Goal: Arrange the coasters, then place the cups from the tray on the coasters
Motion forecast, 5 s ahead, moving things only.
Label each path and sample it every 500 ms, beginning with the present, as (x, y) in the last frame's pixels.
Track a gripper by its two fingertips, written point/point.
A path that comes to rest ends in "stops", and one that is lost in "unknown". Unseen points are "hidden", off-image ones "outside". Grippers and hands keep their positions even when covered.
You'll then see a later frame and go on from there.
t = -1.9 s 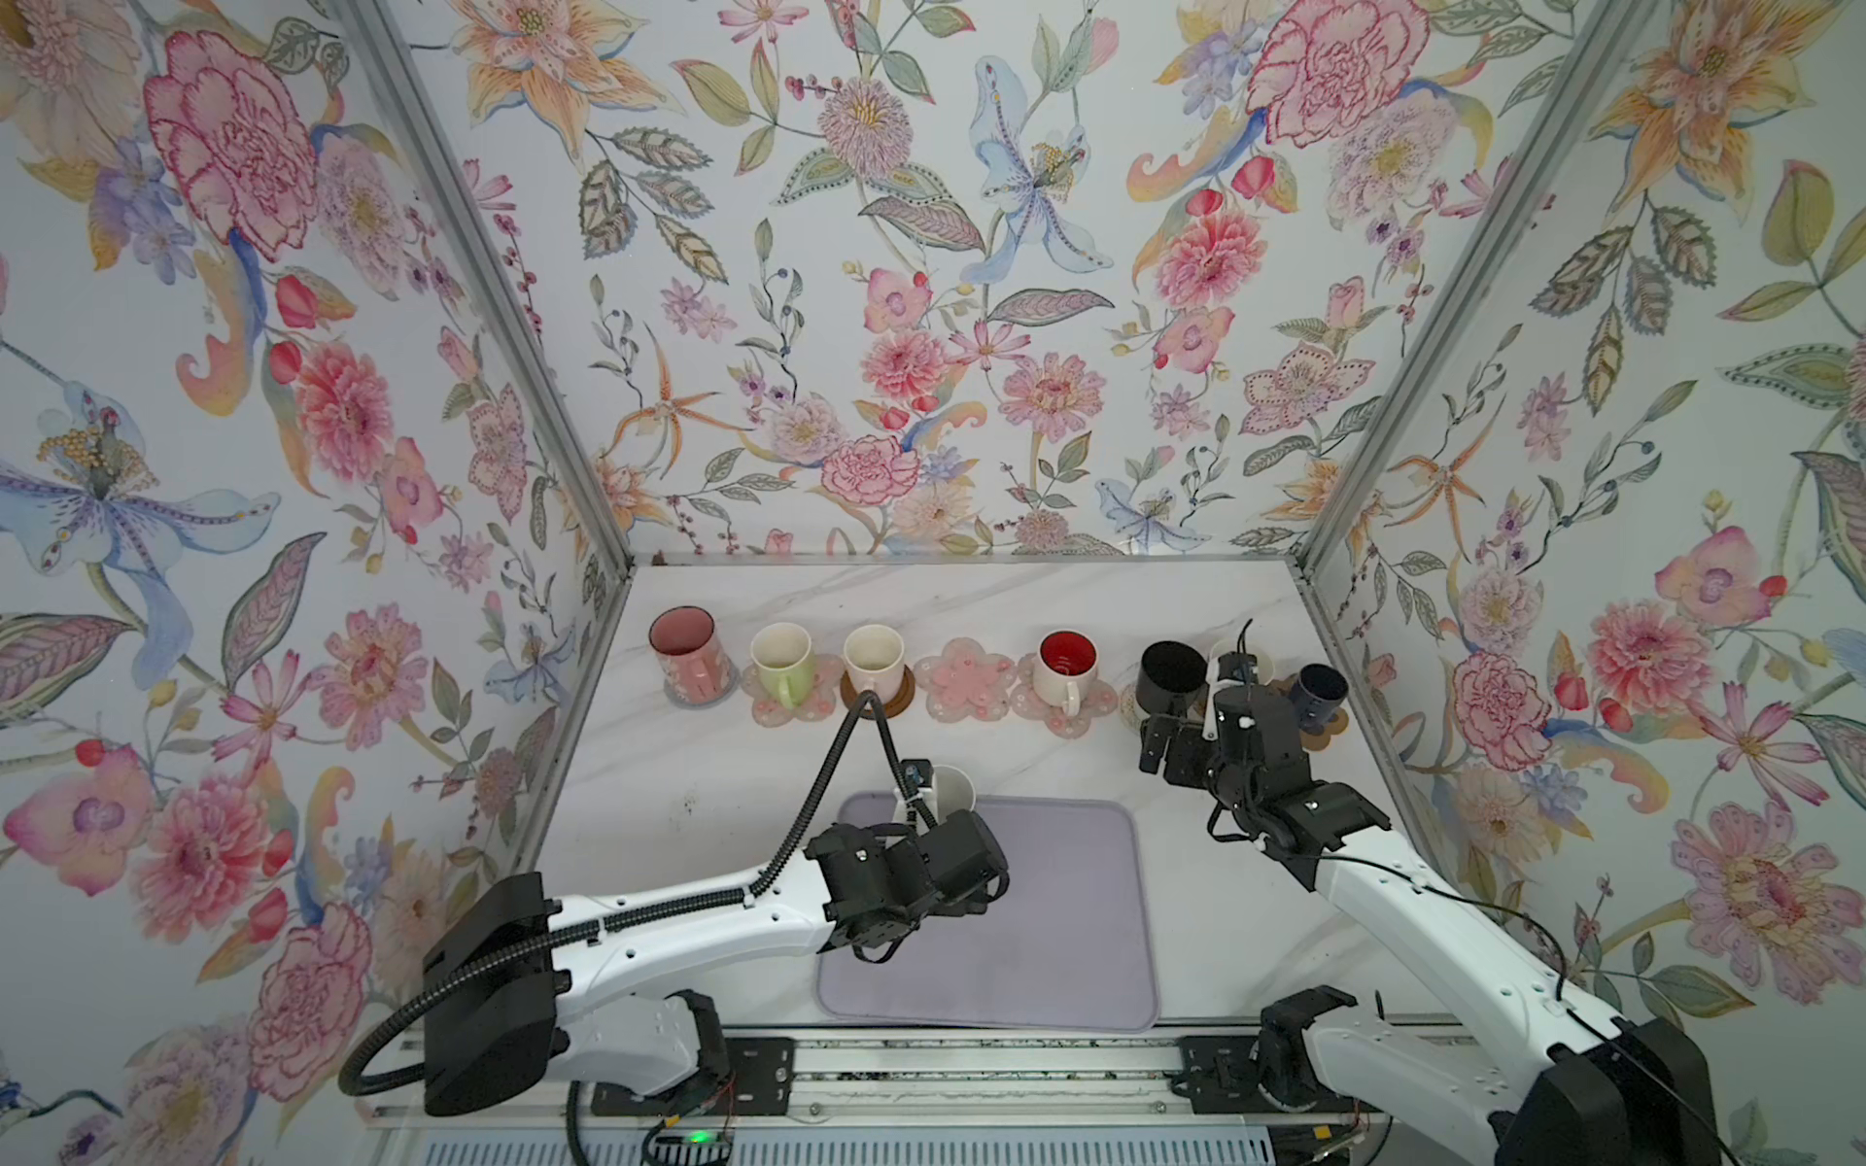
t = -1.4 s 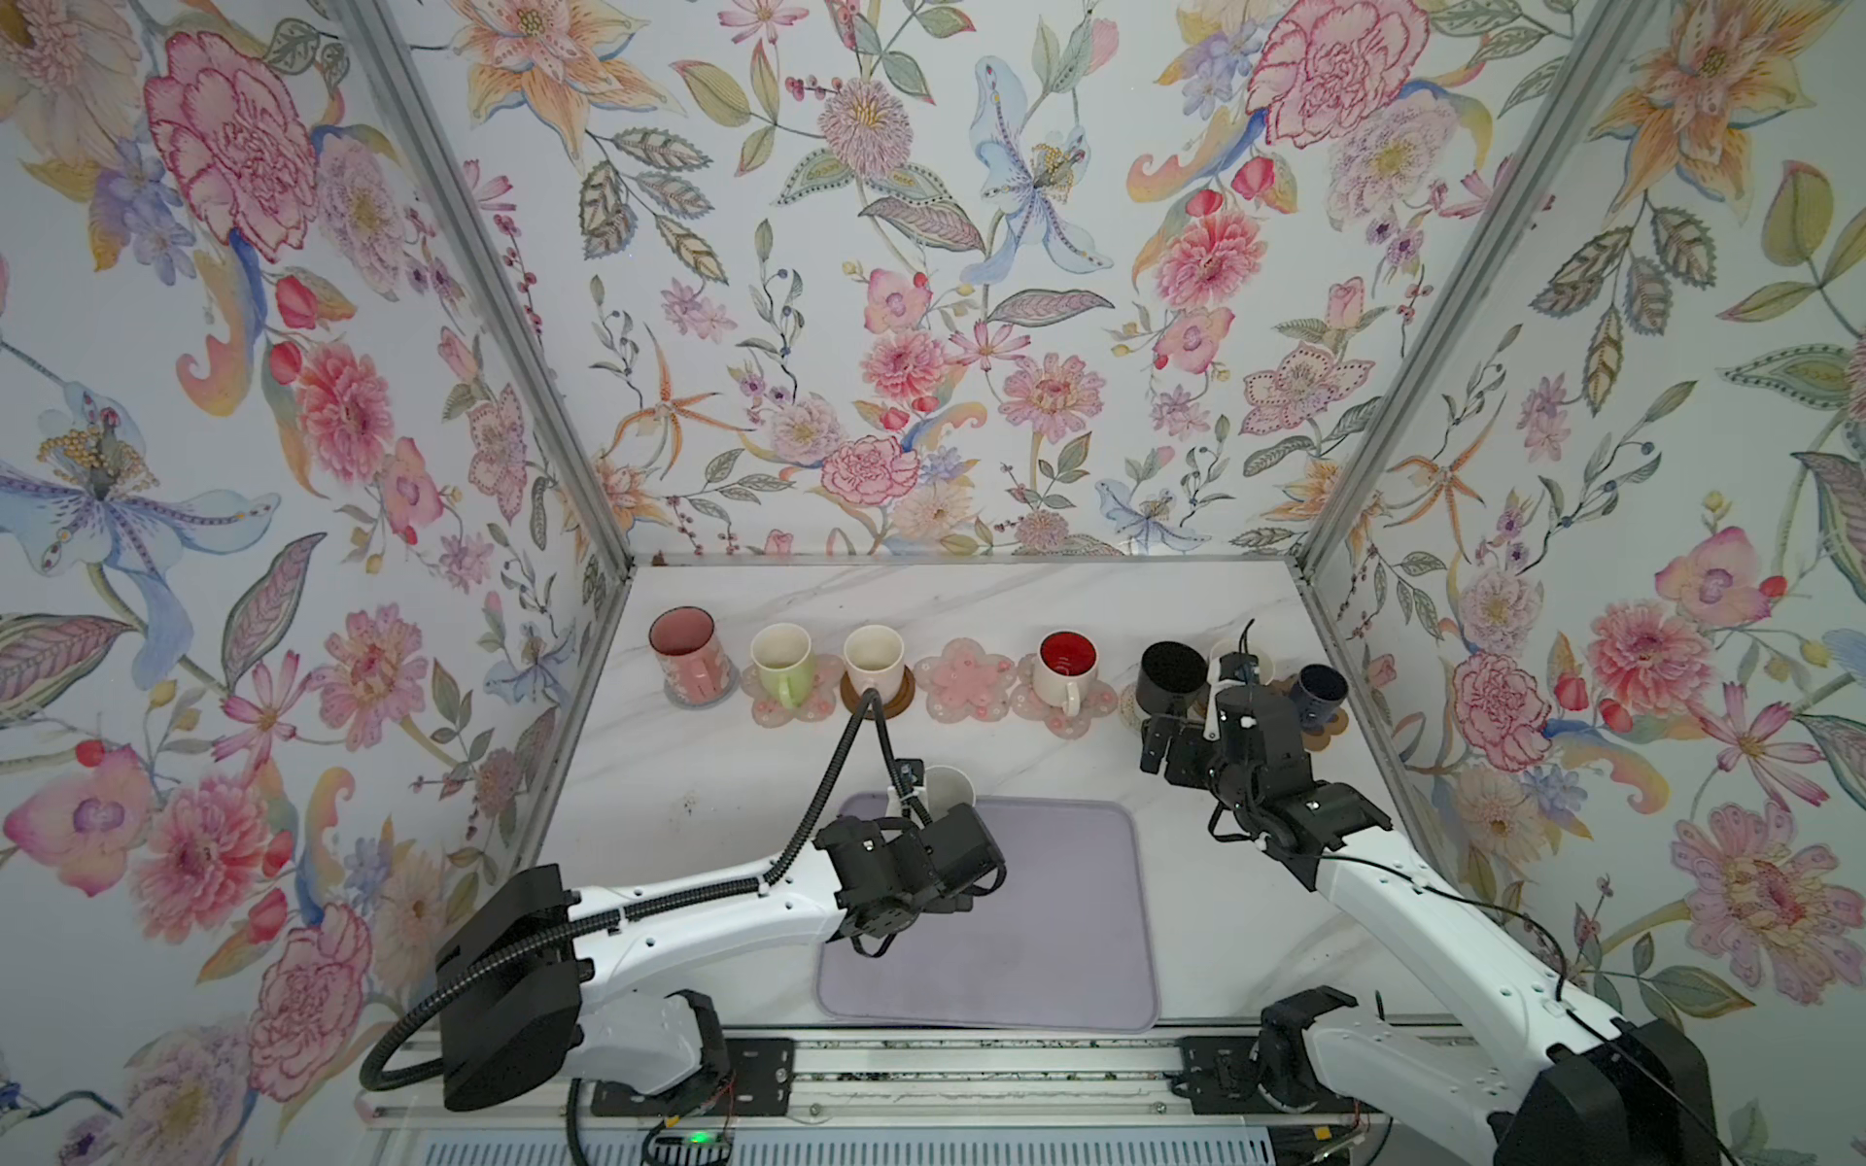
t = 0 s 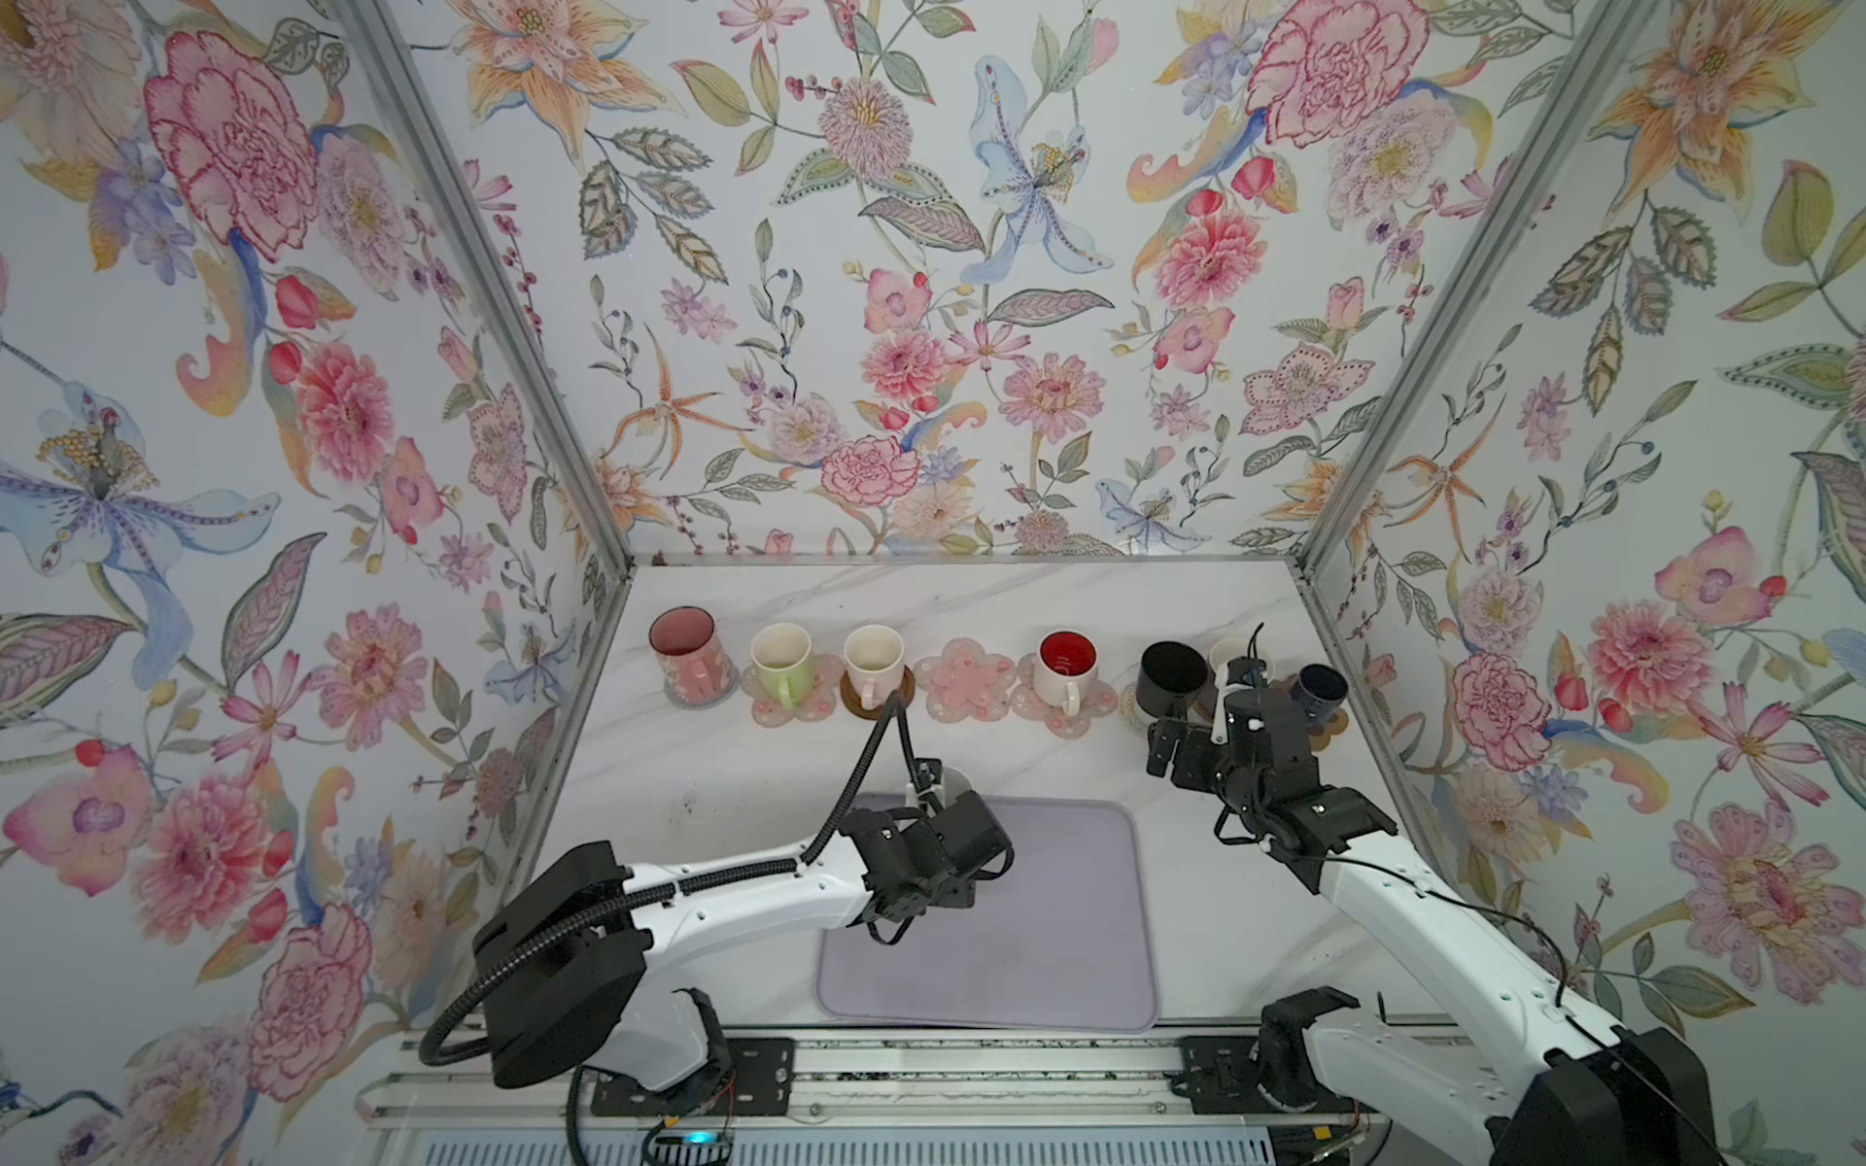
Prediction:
left gripper: (921, 857)/(968, 880) (928, 849)/(964, 866) (934, 840)/(960, 851) (939, 810)/(962, 822) (942, 717)/(965, 726) (959, 682)/(983, 688) (962, 672)/(985, 678) (962, 680)/(985, 686) stops

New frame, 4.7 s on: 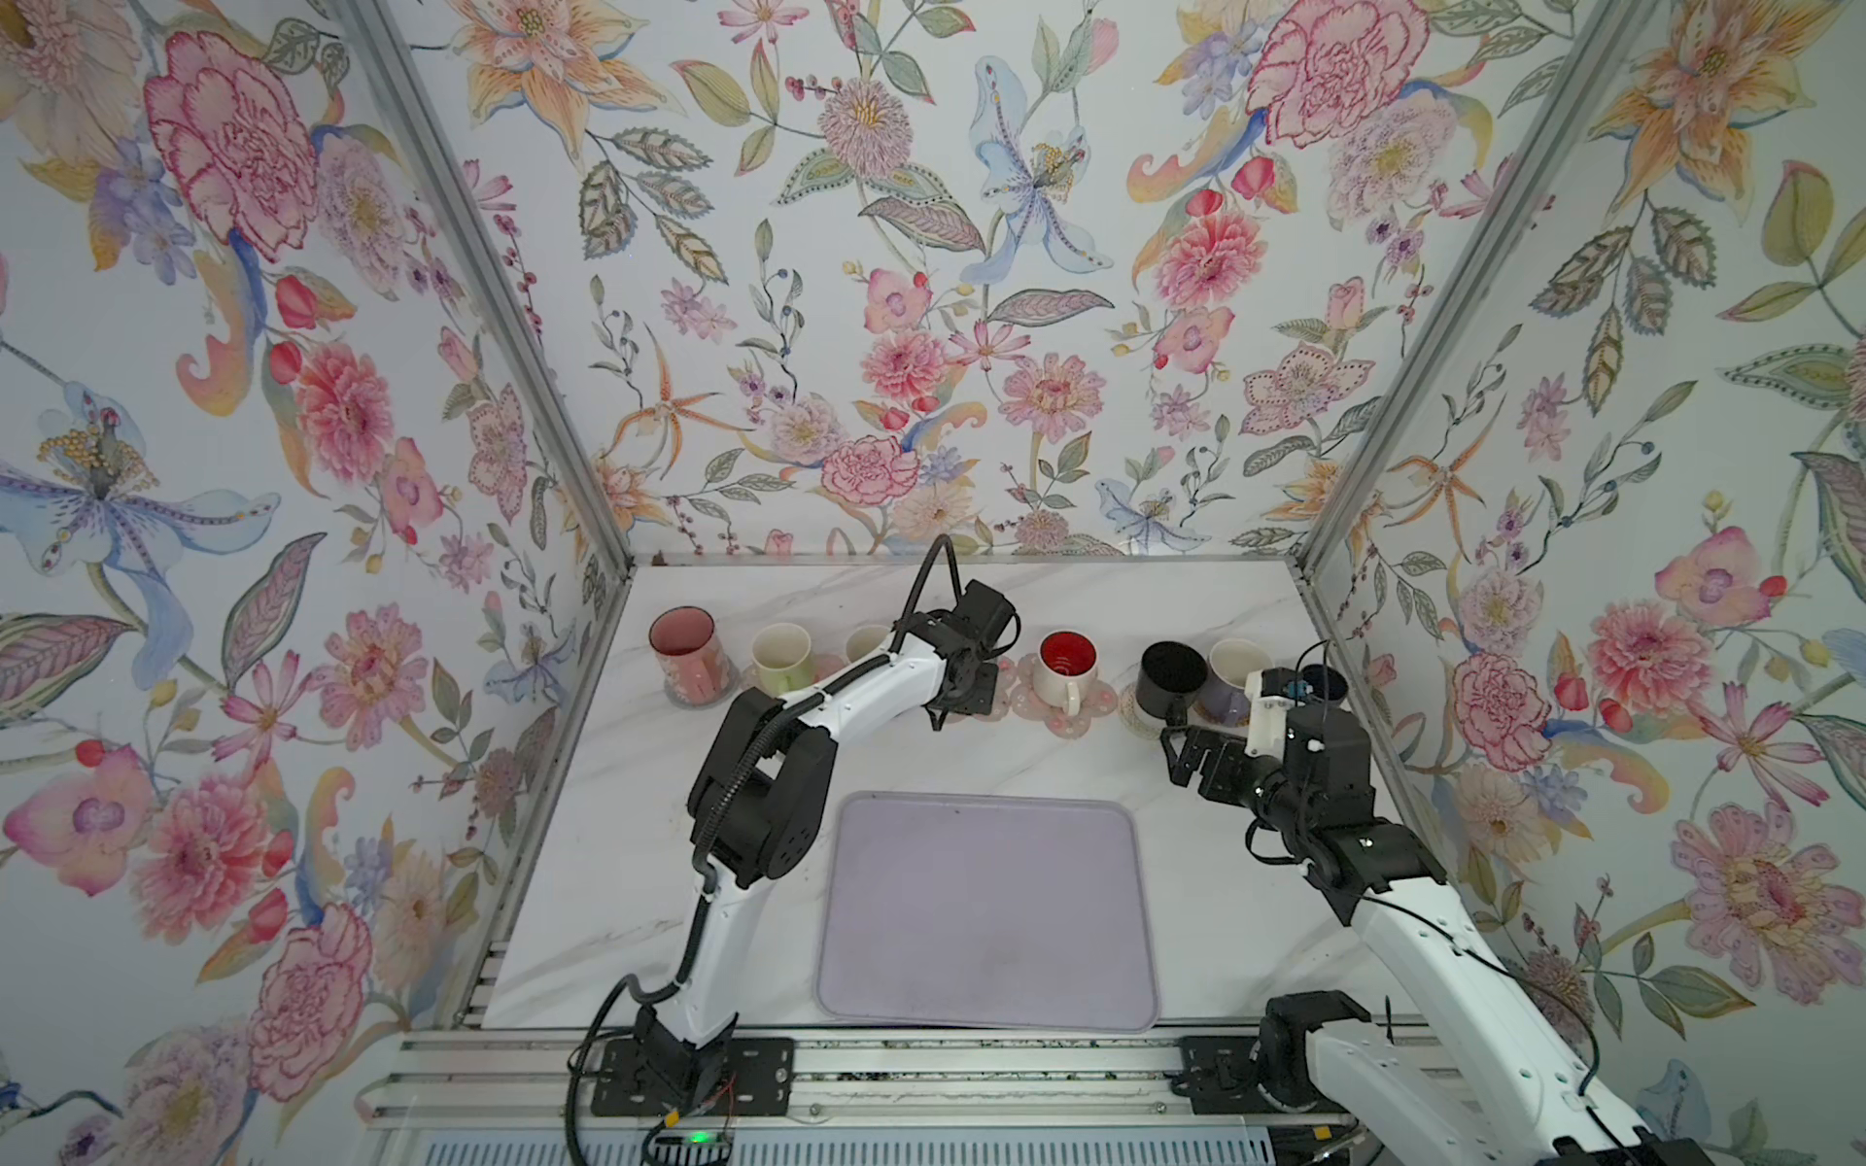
left gripper: (956, 691)/(980, 697) (956, 691)/(980, 697) (954, 691)/(983, 697) (950, 691)/(990, 698) (941, 691)/(1001, 702) (937, 693)/(1001, 705) (857, 705)/(930, 705) (741, 748)/(819, 740) (699, 760)/(775, 749) (655, 764)/(727, 754) (624, 756)/(694, 747)
right gripper: (1175, 775)/(1251, 758) (1175, 775)/(1251, 758) (1177, 775)/(1253, 758) (1178, 775)/(1254, 758) (1178, 775)/(1254, 758) (1180, 773)/(1256, 758) (1185, 772)/(1259, 758) (1217, 768)/(1290, 765) (1234, 736)/(1307, 741) (1227, 729)/(1300, 733) (1219, 729)/(1292, 732)

